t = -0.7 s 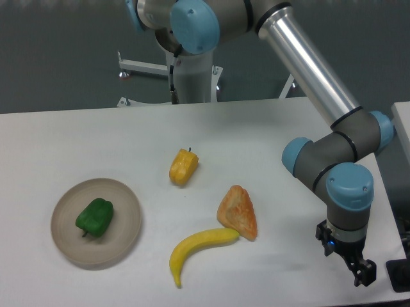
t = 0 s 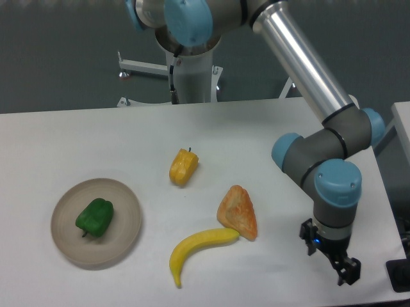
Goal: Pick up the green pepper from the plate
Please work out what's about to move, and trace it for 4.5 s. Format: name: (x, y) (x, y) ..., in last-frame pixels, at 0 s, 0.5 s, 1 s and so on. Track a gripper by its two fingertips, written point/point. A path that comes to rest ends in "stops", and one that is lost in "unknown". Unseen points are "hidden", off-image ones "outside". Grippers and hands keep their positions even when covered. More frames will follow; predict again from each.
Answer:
green pepper: (95, 217) (95, 217) (95, 217) (95, 217) (95, 217) (95, 217) (94, 218) (101, 218) (153, 211) (218, 202)
gripper: (346, 285)/(317, 256) (298, 259)/(268, 234) (232, 225)/(199, 209) (168, 210)/(132, 199) (122, 208)/(88, 197) (115, 213)/(83, 201) (110, 217)/(82, 206) (98, 215)/(94, 213) (159, 206)/(154, 204) (238, 195)/(234, 193)

